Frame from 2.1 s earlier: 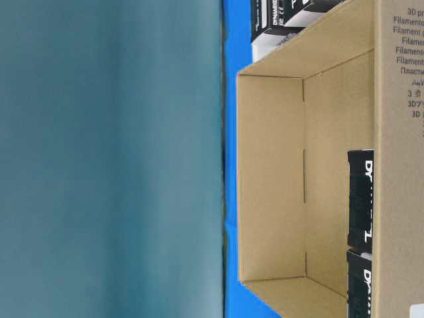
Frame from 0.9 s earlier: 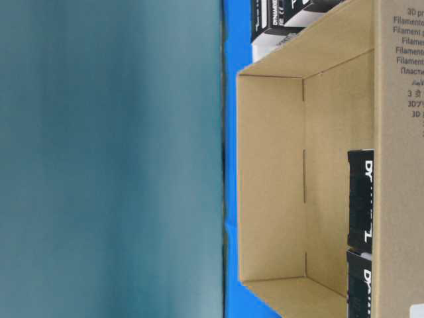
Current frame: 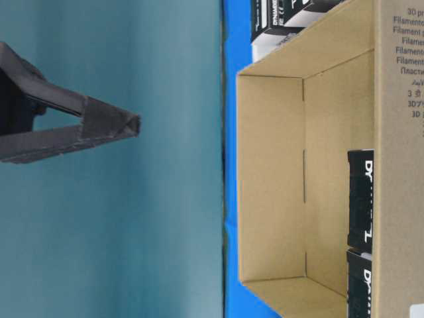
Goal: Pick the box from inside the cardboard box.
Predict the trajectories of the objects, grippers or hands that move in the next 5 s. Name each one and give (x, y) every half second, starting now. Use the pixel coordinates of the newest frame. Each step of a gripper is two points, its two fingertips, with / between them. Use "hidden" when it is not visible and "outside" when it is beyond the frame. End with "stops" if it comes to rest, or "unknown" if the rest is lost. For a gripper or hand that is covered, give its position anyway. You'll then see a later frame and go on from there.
black and white Dynamixel box: (399, 202) (399, 202) (399, 202) (399, 202) (400, 202) (400, 201) (391, 198) (361, 197) (337, 192) (330, 188) (326, 182)
left gripper: (139, 125)/(134, 127) (147, 153)/(141, 154) (225, 176)/(214, 169) (303, 199)/(287, 183) (369, 215)/(348, 193) (386, 207)/(360, 186) (375, 201)/(351, 179) (338, 197)/(320, 176) (310, 192)/(297, 173) (299, 189)/(289, 173) (258, 191)/(258, 176)

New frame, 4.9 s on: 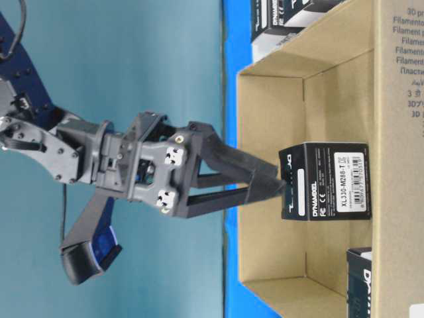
black and white Dynamixel box: (326, 182) (326, 182) (326, 182) (326, 182) (326, 182) (326, 182) (326, 182) (326, 182) (327, 180) (191, 169) (9, 64)
left gripper: (285, 187)/(278, 172) (166, 193)/(178, 179) (35, 168)/(36, 163) outside outside outside outside outside outside outside outside
right gripper: outside outside outside outside (190, 183)/(184, 182) (253, 179)/(245, 178) (310, 181)/(293, 179) (349, 181)/(317, 178) (352, 182)/(324, 179) (198, 171)/(184, 168) (7, 74)/(10, 83)

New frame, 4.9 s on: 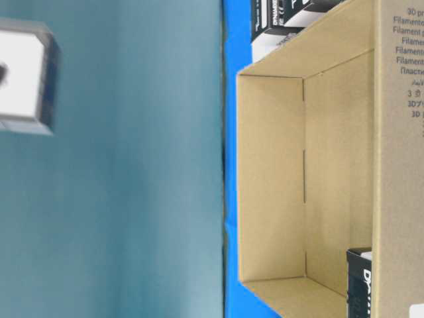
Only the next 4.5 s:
black and white Dynamixel box: (8, 76) (15, 0) hidden hidden hidden hidden hidden hidden hidden hidden

